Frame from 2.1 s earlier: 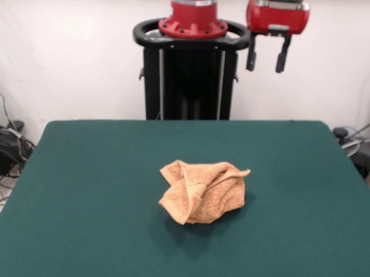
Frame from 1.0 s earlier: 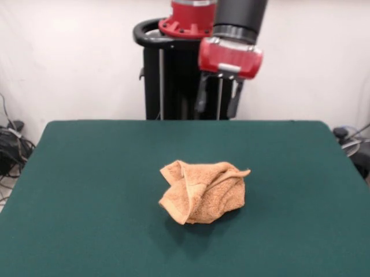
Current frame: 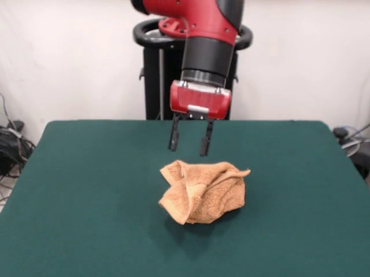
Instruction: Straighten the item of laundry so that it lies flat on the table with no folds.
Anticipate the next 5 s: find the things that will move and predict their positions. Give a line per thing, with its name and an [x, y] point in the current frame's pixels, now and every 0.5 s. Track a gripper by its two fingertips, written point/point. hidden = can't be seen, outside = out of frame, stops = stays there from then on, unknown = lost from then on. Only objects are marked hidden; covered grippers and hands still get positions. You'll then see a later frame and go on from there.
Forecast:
gripper: [203, 153]/[182, 150] [215, 168]/[194, 166] [228, 179]/[206, 177] [227, 181]/[206, 180] [223, 181]/[202, 179] [220, 179]/[199, 178] [221, 174]/[199, 173] [214, 172]/[191, 171] [214, 177]/[192, 177] [217, 190]/[195, 189] [218, 195]/[196, 195]

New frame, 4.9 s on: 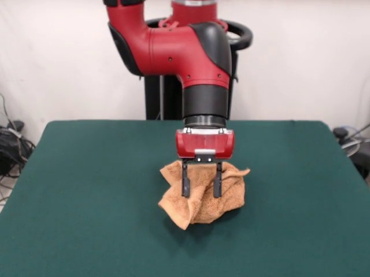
orange towel: [203, 192] [203, 192] [203, 192] [203, 192] [203, 192] [203, 192] [203, 192] [203, 192] [202, 191] [199, 190] [195, 190]
gripper: [218, 195]/[197, 195] [219, 195]/[198, 195] [220, 194]/[198, 194] [218, 192]/[196, 192] [214, 189]/[191, 188] [211, 189]/[189, 188] [219, 195]/[197, 195] [222, 199]/[200, 198] [208, 194]/[187, 192] [194, 191]/[174, 189] [184, 201]/[165, 198]

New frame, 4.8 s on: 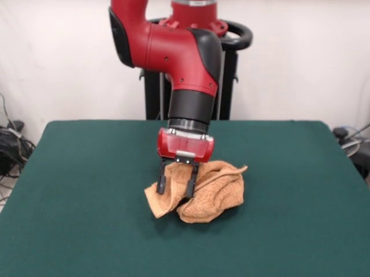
orange towel: [197, 190] [193, 190] [193, 191] [193, 188] [199, 180] [194, 164] [171, 130] [179, 134] [172, 161] stops
gripper: [189, 195]/[170, 192] [173, 205]/[162, 204] [166, 206]/[166, 206] [166, 197]/[166, 197] [177, 166]/[177, 166] [178, 117]/[178, 117] [169, 74]/[169, 74] [170, 40]/[170, 40] [165, 22]/[165, 22] [131, 24]/[131, 24] [122, 60]/[122, 60]

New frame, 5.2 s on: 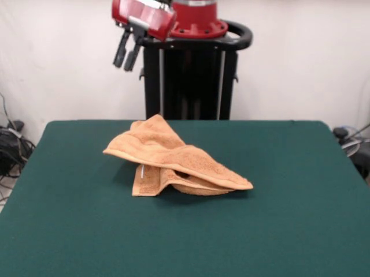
gripper: [126, 69]/[126, 69] [142, 92]/[124, 86] [147, 100]/[127, 94] [151, 111]/[132, 105] [158, 123]/[139, 118] [166, 133]/[148, 128] [170, 138]/[152, 134] [172, 142]/[155, 138] [173, 143]/[155, 140] [168, 147]/[150, 143] [166, 155]/[149, 151]

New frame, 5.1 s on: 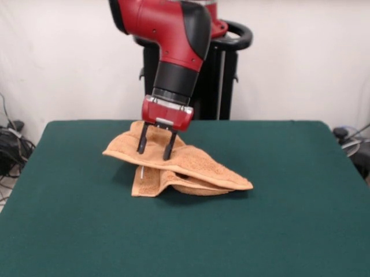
gripper: [166, 158]/[148, 154] [165, 164]/[147, 159] [162, 168]/[150, 165] [157, 168]/[157, 168] [162, 170]/[151, 167] [160, 170]/[143, 166] [158, 169]/[140, 165] [149, 165]/[131, 160] [136, 165]/[118, 160] [141, 170]/[124, 165] [148, 175]/[131, 171]

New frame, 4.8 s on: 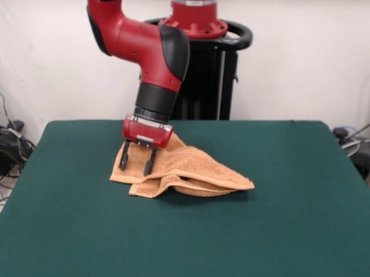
gripper: [148, 173]/[131, 169] [147, 175]/[131, 171] [147, 175]/[130, 171] [139, 174]/[139, 174] [137, 173]/[137, 173] [137, 153]/[137, 153] [138, 137]/[138, 137] [136, 135]/[119, 130] [134, 133]/[116, 129] [135, 134]/[117, 129] [141, 134]/[123, 130]

